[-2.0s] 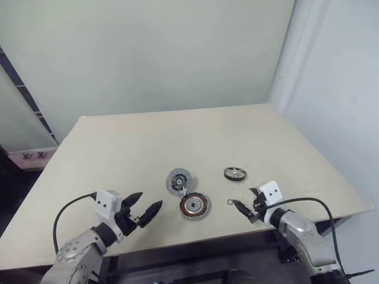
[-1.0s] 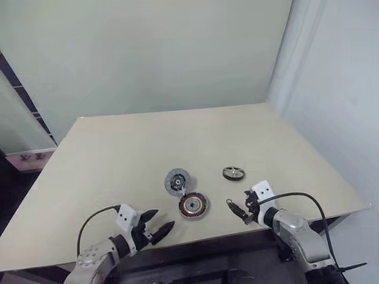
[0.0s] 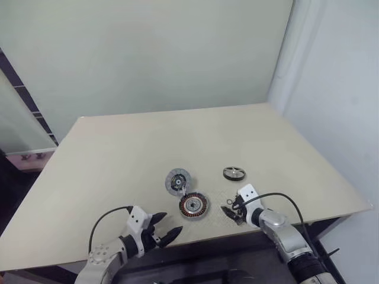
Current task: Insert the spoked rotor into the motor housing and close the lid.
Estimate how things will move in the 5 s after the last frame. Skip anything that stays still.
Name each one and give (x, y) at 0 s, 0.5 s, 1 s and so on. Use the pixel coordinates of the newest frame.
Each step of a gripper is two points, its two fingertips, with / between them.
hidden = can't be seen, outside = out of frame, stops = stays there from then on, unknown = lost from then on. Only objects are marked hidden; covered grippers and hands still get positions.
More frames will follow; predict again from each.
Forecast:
small metal ring: (229, 202) (229, 201) (210, 192) (193, 203) stops
left gripper: (167, 213)/(183, 227) (167, 214)/(182, 227) (166, 209)/(182, 222) (165, 209)/(181, 223) (165, 209)/(181, 223) (165, 207)/(181, 221) (166, 206)/(181, 219) stops
right gripper: (221, 206)/(236, 196) (227, 203)/(231, 199) (208, 194)/(212, 190) (192, 206)/(195, 202) stops

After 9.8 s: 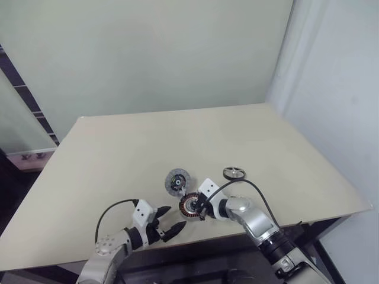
right gripper: (192, 206)/(195, 204) (185, 214)/(200, 199) (189, 208)/(196, 202) (192, 207)/(195, 204) (191, 206)/(194, 203) (197, 196)/(203, 193) (209, 180)/(219, 176) (227, 167)/(230, 163) (236, 173)/(241, 168) (236, 174)/(241, 169) (232, 172)/(235, 168)

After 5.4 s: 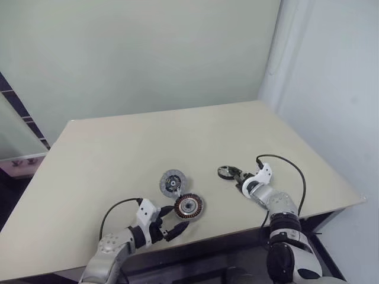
spoked rotor: (229, 173) (225, 169) (215, 172) (197, 187) (191, 198) (188, 201) (187, 203) (189, 205) stops
left gripper: (175, 206)/(189, 221) (174, 206)/(189, 221) (170, 206)/(185, 220) (161, 206)/(175, 220) (158, 208)/(173, 222) (159, 209)/(174, 222) (161, 207)/(176, 221) (164, 206)/(179, 220) (165, 205)/(179, 220) (163, 206)/(178, 219) (161, 205)/(177, 218)
right gripper: (228, 171)/(229, 167) (229, 171)/(231, 168) (221, 175)/(224, 173) (204, 189)/(206, 187) (197, 198)/(198, 196) (194, 202)/(195, 199) (190, 203)/(192, 200) (196, 213)/(198, 210) (191, 204)/(193, 200) (188, 201)/(191, 198) (193, 200)/(201, 195)

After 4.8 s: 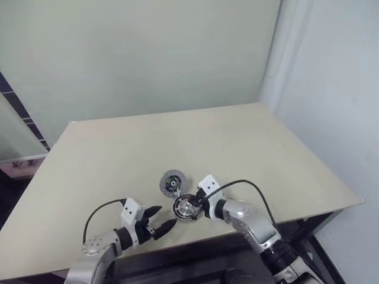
round gray motor lid: (173, 183) (173, 183) (173, 183) (174, 183) (175, 183) (175, 183) (195, 181) (205, 182) (207, 184) stops
left gripper: (162, 206)/(177, 219) (161, 203)/(176, 217) (161, 204)/(176, 218) (160, 218)/(168, 225) (165, 221)/(166, 222) (165, 220)/(166, 222) (166, 218)/(167, 220) (166, 216)/(167, 217) (164, 214)/(165, 216) (161, 215)/(162, 216) (161, 214)/(161, 216)
right gripper: (188, 202)/(191, 199) (201, 198)/(217, 189) (206, 207)/(217, 194) (199, 221)/(200, 198) (196, 218)/(199, 201) (193, 220)/(197, 197) (188, 219)/(194, 196) (182, 216)/(194, 195) (179, 215)/(195, 195) (183, 206)/(198, 191) (194, 186)/(203, 177)

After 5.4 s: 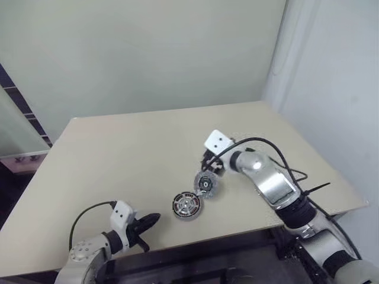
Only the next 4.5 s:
round gray motor lid: (206, 184) (193, 193) (185, 199) (186, 198) (186, 198) (185, 199) (185, 202) stops
left gripper: (160, 214)/(160, 215) (155, 211)/(156, 213) (152, 210)/(153, 212) (153, 209)/(154, 211) (154, 208)/(155, 209) (155, 207)/(156, 209) (157, 205)/(158, 207) (160, 204)/(161, 206) (168, 205)/(169, 207) (176, 207)/(177, 208)
right gripper: (203, 169)/(208, 167) (195, 188)/(200, 184) (181, 206)/(186, 197) (181, 206)/(186, 192) (181, 205)/(186, 187) (181, 207)/(186, 187) (182, 209)/(185, 190) stops

